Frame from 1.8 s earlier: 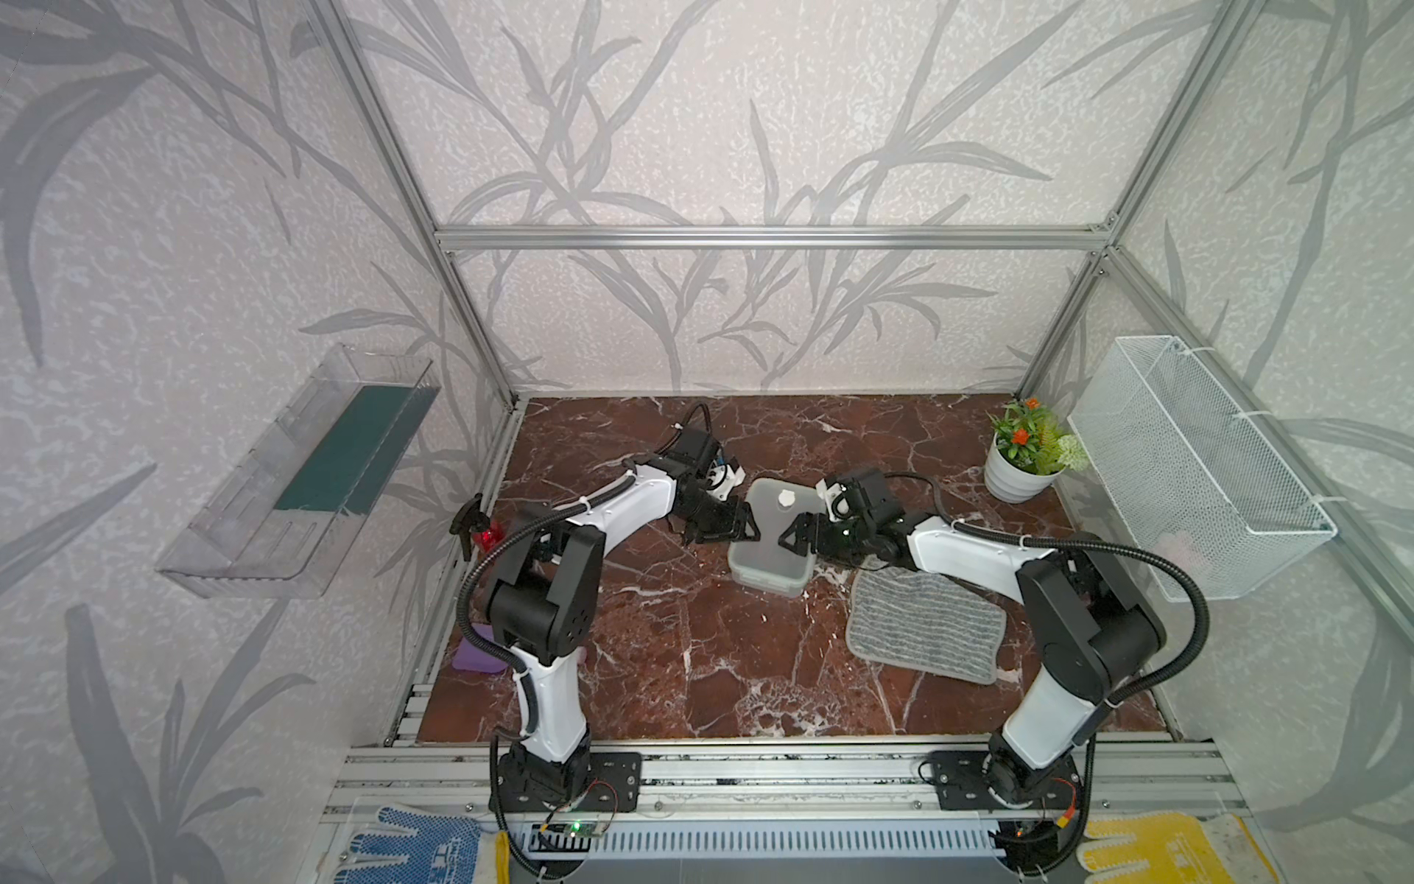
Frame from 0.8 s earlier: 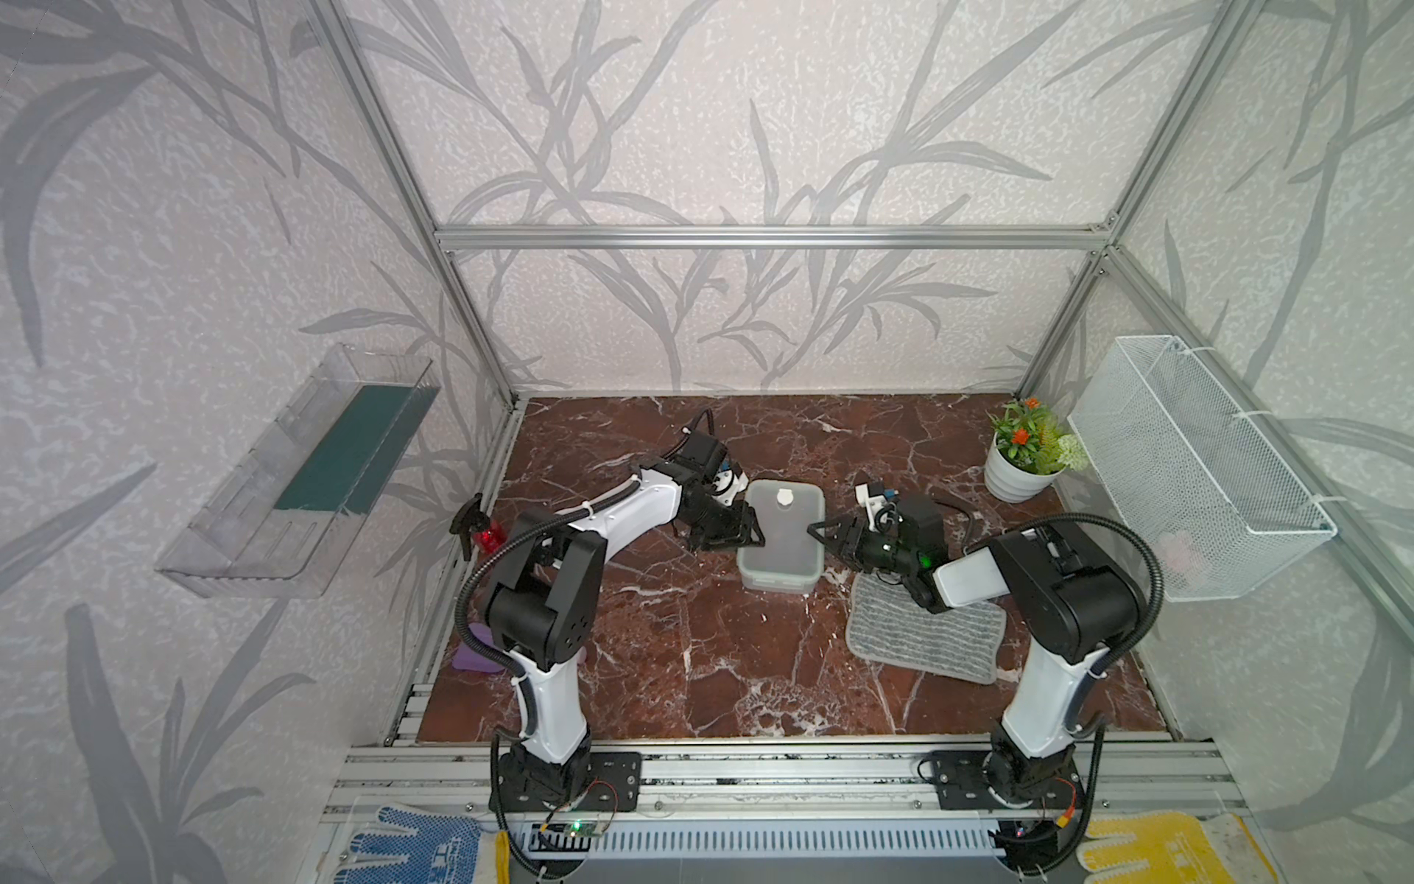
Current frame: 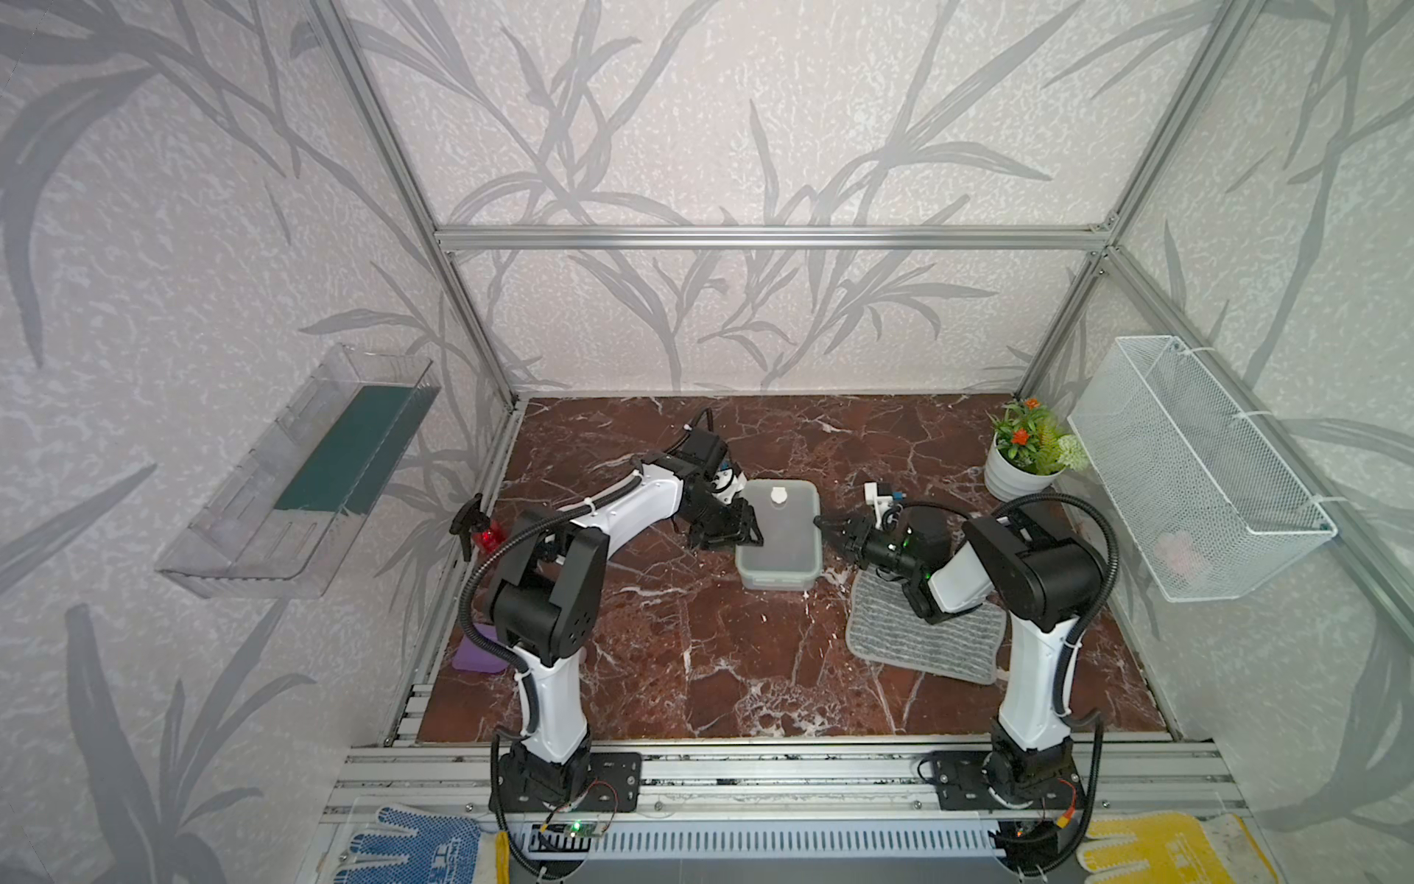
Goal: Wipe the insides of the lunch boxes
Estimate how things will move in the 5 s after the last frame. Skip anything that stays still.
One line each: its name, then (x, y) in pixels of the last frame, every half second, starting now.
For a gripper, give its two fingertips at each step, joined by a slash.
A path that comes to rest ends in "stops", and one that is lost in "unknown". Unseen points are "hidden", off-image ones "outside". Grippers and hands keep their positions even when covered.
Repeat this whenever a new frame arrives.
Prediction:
robot's left gripper: (738, 548)/(762, 544) (738, 547)/(761, 543) (735, 549)/(759, 545) (734, 546)/(763, 542) (723, 540)/(748, 529) (740, 534)/(757, 522) (745, 531)/(754, 518) (750, 524)/(756, 514) (755, 525)/(759, 518) (756, 526)/(760, 520) (757, 535)/(759, 534)
robot's right gripper: (814, 521)/(817, 528) (817, 522)/(822, 529) (824, 516)/(825, 517) (813, 522)/(841, 532) stops

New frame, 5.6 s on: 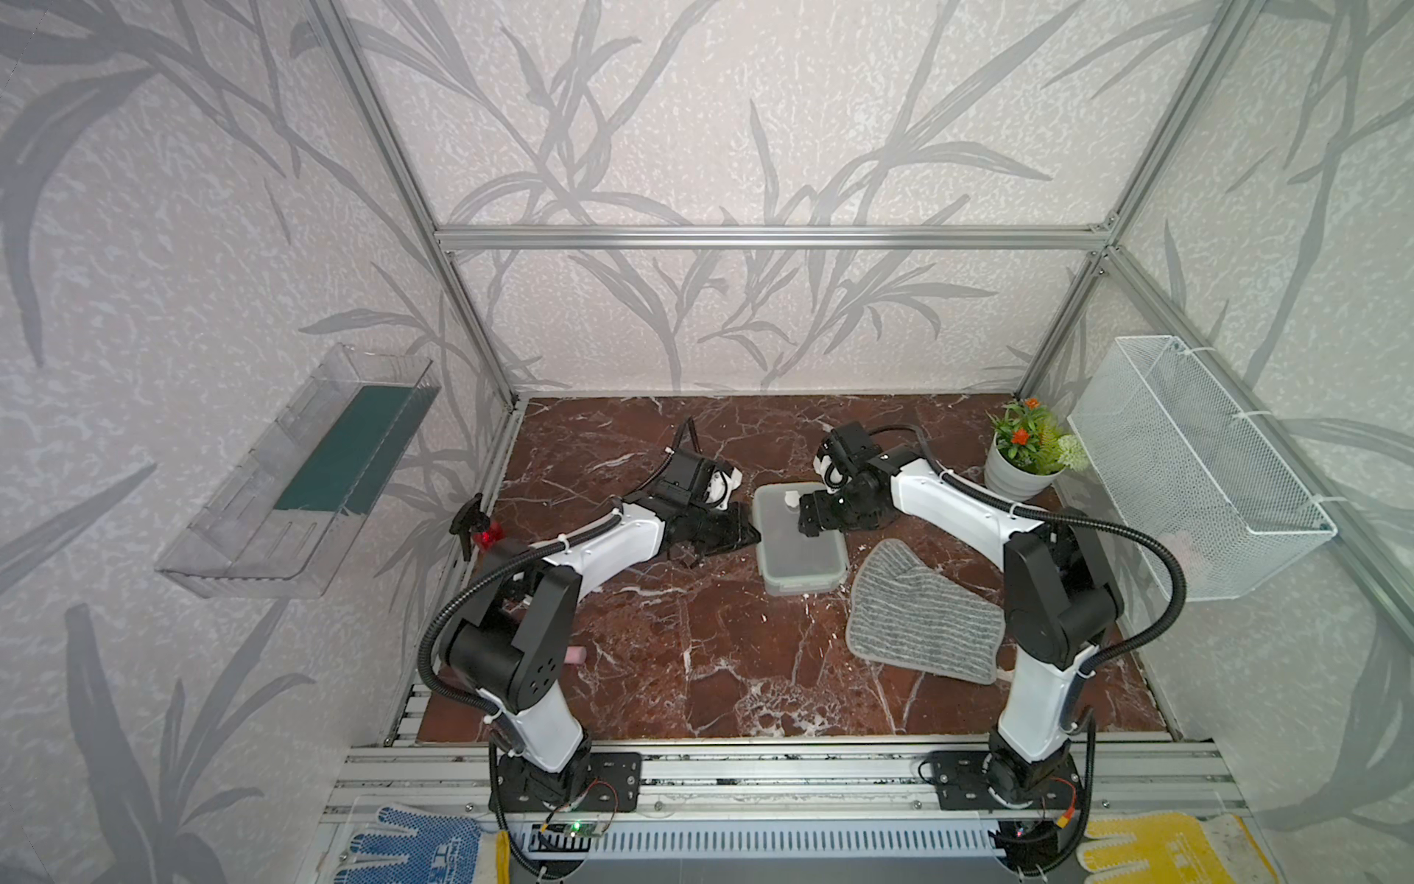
robot's left gripper: (759, 537)/(760, 537) (767, 455)/(786, 456) (781, 480)/(805, 485) (777, 485)/(799, 489) (754, 509)/(777, 513) (739, 542)/(764, 545) (760, 490)/(782, 491) (762, 507)/(784, 508) stops
robot's right gripper: (802, 531)/(843, 526) (833, 570)/(877, 569) (801, 597)/(837, 604) (798, 572)/(832, 583) (817, 538)/(848, 552) (815, 511)/(844, 524) (824, 529)/(850, 544) (827, 521)/(847, 536) (828, 514)/(841, 529) stops

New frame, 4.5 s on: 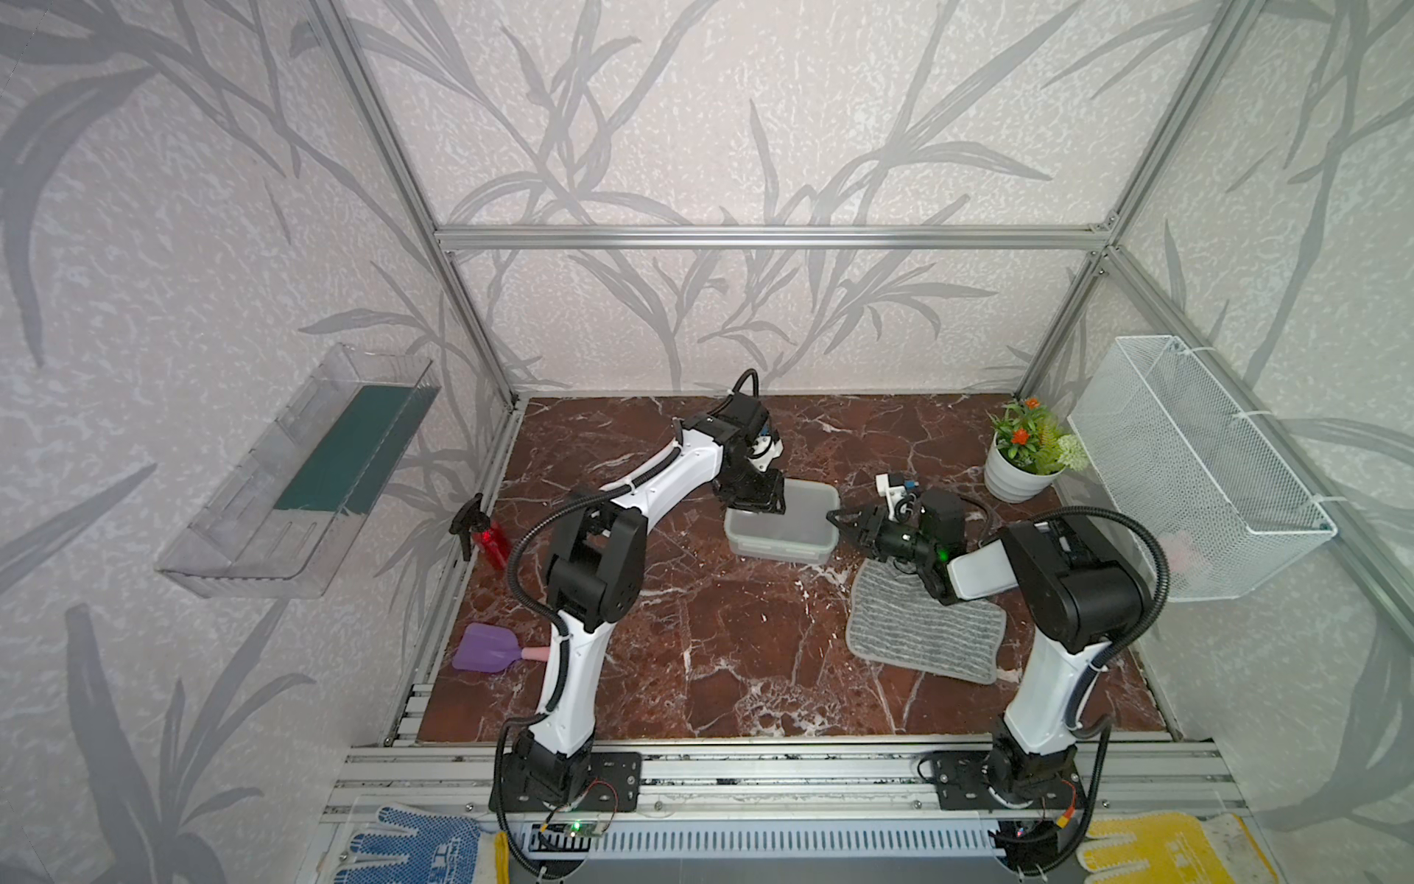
robot's left gripper: (760, 512)/(781, 515) (760, 515)/(781, 517) (761, 516)/(782, 518) (761, 517)/(782, 518) (761, 516)/(782, 518) (761, 517)/(782, 518) (752, 515)/(770, 516) (752, 514)/(770, 515) (753, 509)/(773, 510) (753, 474)/(780, 476) (705, 465)/(732, 463)
robot's right gripper: (828, 515)/(835, 526) (832, 517)/(835, 525) (837, 522)/(842, 530) (844, 527)/(848, 530) (835, 515)/(843, 527) (830, 514)/(835, 524) (839, 507)/(839, 508) (839, 505)/(839, 506) (823, 482)/(826, 486) (820, 501)/(837, 504) (807, 563)/(836, 575)

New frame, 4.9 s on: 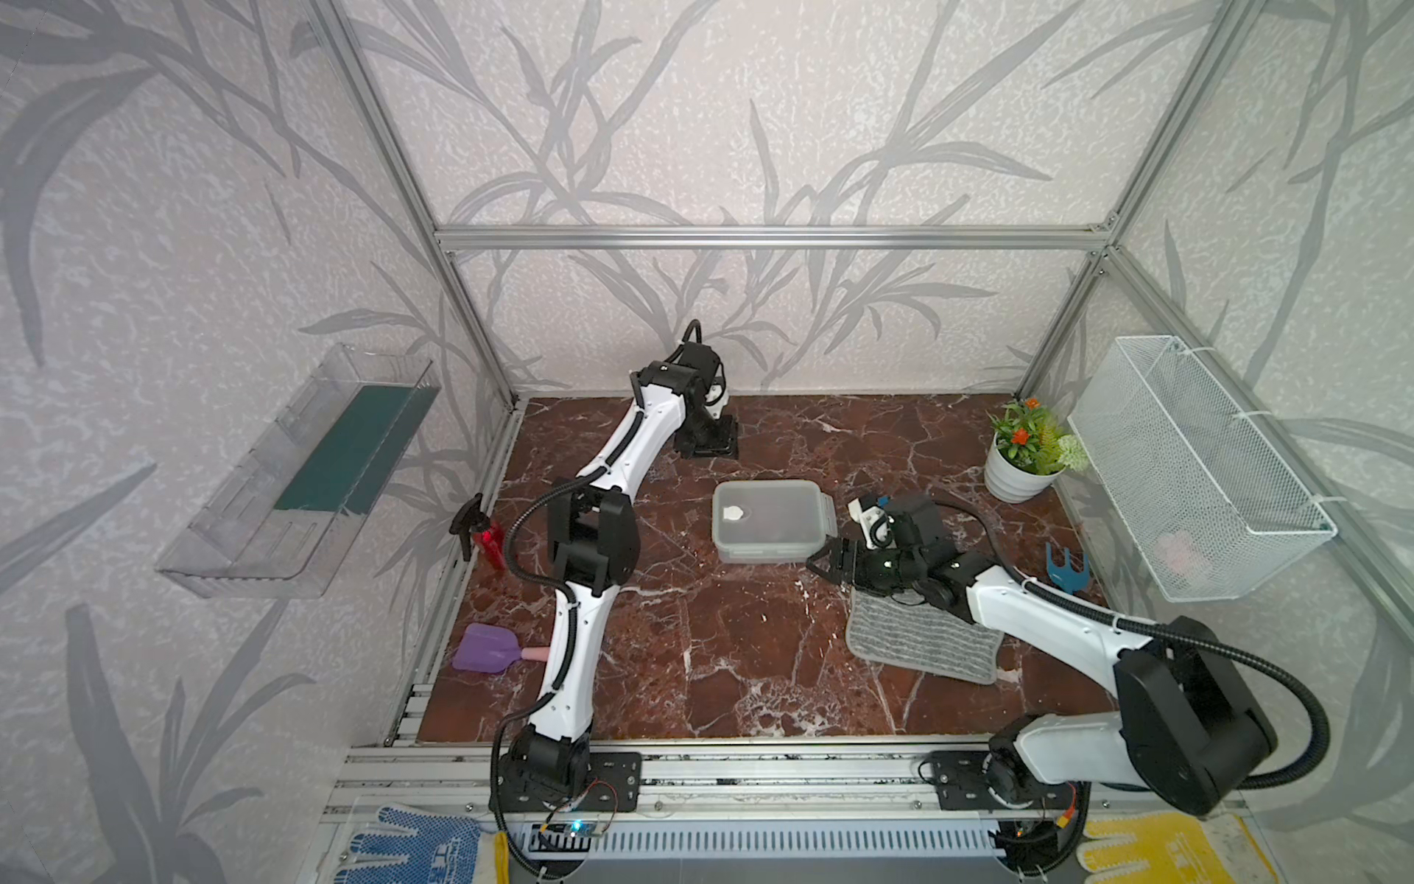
translucent lunch box lid with clips: (769, 513) (767, 537) (765, 545) (767, 550) (773, 550) (773, 550) (773, 550) (773, 550) (767, 550) (764, 550) (753, 552)
clear plastic lunch box: (769, 522) (767, 546) (765, 553) (767, 557) (773, 557) (773, 557) (773, 557) (773, 557) (769, 557) (764, 557) (753, 559)
robot's left gripper: (713, 456)/(740, 456) (708, 514)/(732, 512) (704, 513)/(728, 510) (699, 549)/(724, 546) (704, 520)/(730, 518) (750, 533)/(774, 532) stops
robot's right gripper: (808, 562)/(837, 572) (792, 542)/(821, 555) (791, 535)/(822, 547) (779, 505)/(805, 519) (799, 497)/(824, 510) (805, 546)/(823, 559) (801, 543)/(813, 556) (799, 543)/(808, 557) (800, 540)/(803, 548) stops

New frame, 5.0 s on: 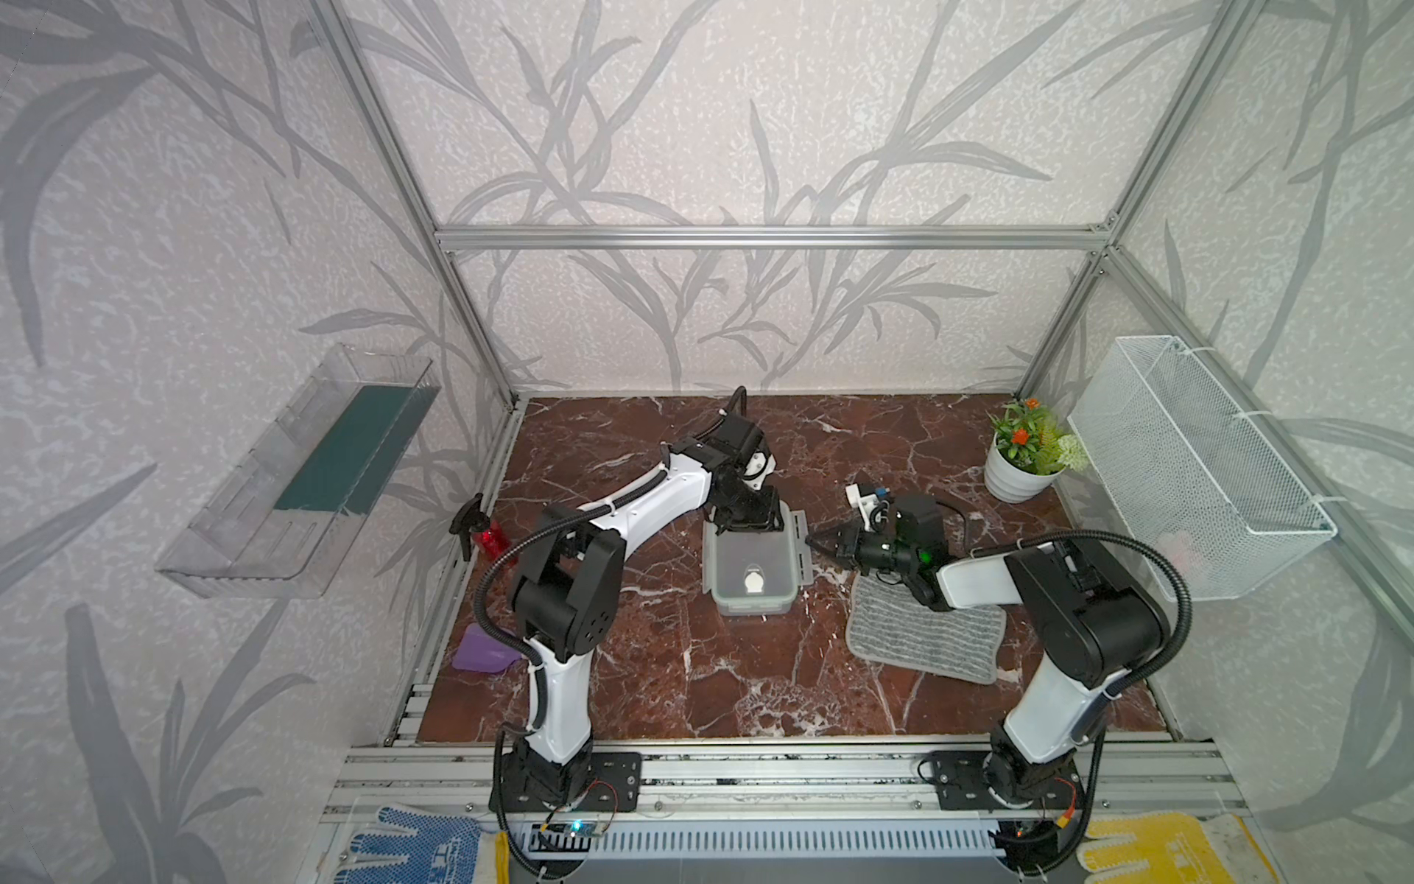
clear plastic lunch box: (753, 559) (753, 559) (753, 559) (753, 559) (752, 556) (755, 556) (760, 559) (764, 565) (771, 563) (785, 557) (808, 549)
robot's left gripper: (760, 535)/(780, 536) (763, 530)/(783, 530) (753, 506)/(776, 506) (679, 541)/(710, 528) (702, 537)/(729, 522) (703, 532)/(729, 517) (706, 524)/(732, 509) (705, 503)/(732, 489) (703, 476)/(732, 463) (700, 520)/(730, 509) (693, 527)/(730, 520)
robot's right gripper: (806, 541)/(807, 541) (807, 542)/(814, 547) (800, 540)/(818, 553) (790, 542)/(805, 555) (796, 537)/(797, 538) (801, 524)/(802, 525) (806, 540)/(808, 540) (815, 555)/(817, 554) (825, 551)/(826, 550) (829, 564)/(831, 563) (818, 573)/(820, 572)

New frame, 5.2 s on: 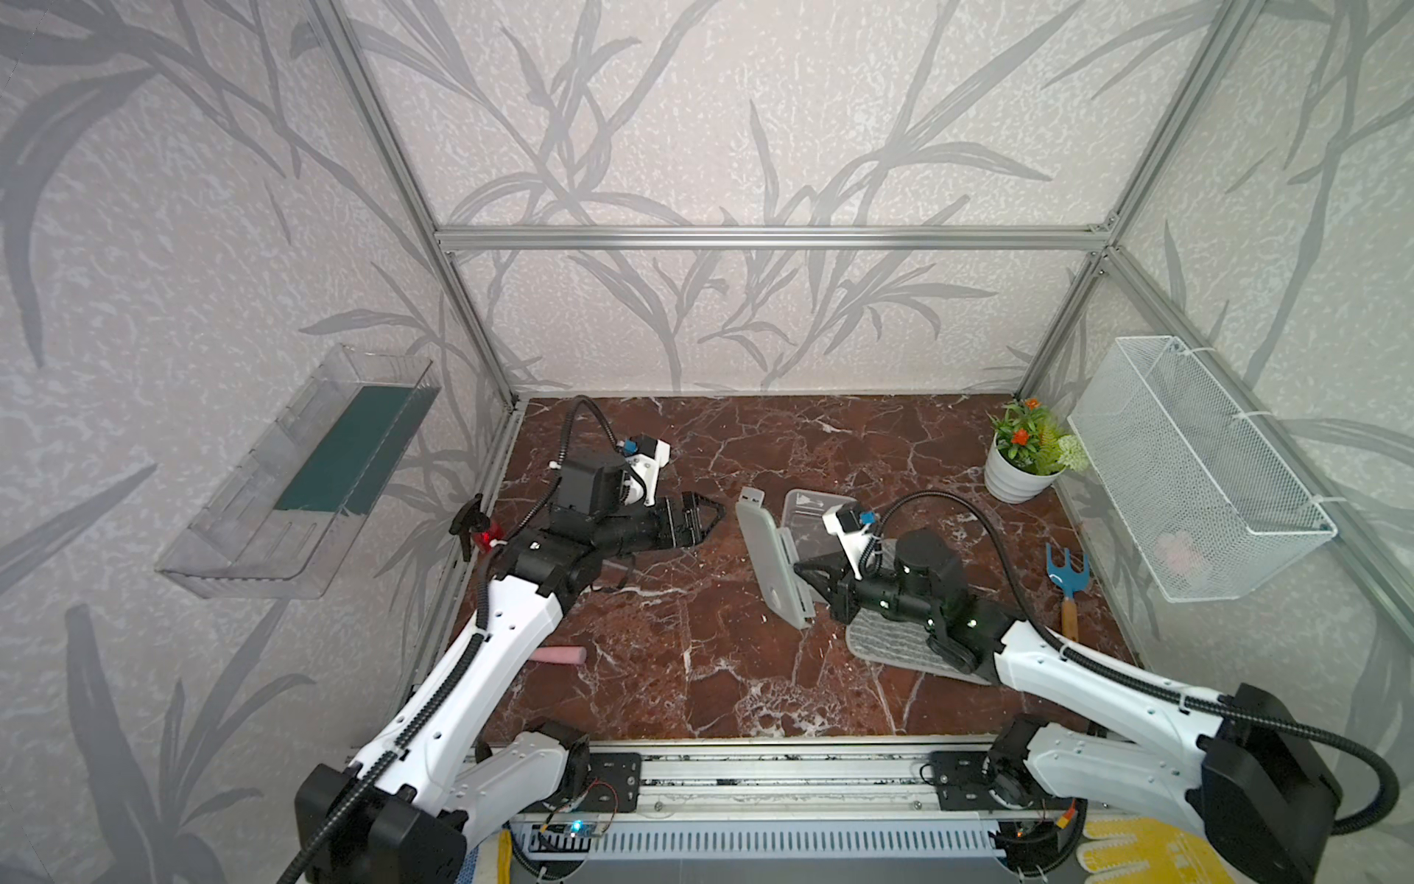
translucent lunch box lid with clips: (771, 557) (665, 526) (628, 558) (632, 578) stops
grey striped cloth: (923, 614) (923, 614) (923, 614) (923, 614) (923, 614) (923, 614) (923, 614) (922, 611) (911, 598) (860, 560) (820, 530)
robot's left gripper: (683, 515)/(723, 510) (646, 508)/(691, 504) (631, 513)/(679, 509) (630, 512)/(678, 507) (630, 509)/(678, 504) (666, 498)/(708, 492) (717, 510)/(757, 509) (758, 529)/(795, 532) (764, 546)/(775, 547) (764, 551)/(766, 551) (763, 560)/(764, 560)
robot's right gripper: (795, 566)/(797, 565) (680, 518)/(681, 517) (651, 527)/(653, 527) (670, 541)/(678, 540) (678, 539)/(707, 532) (813, 502)/(860, 493) (890, 593)/(947, 588) (892, 624)/(947, 621) (901, 612)/(904, 612) (896, 528)/(898, 528) (814, 494)/(816, 494)

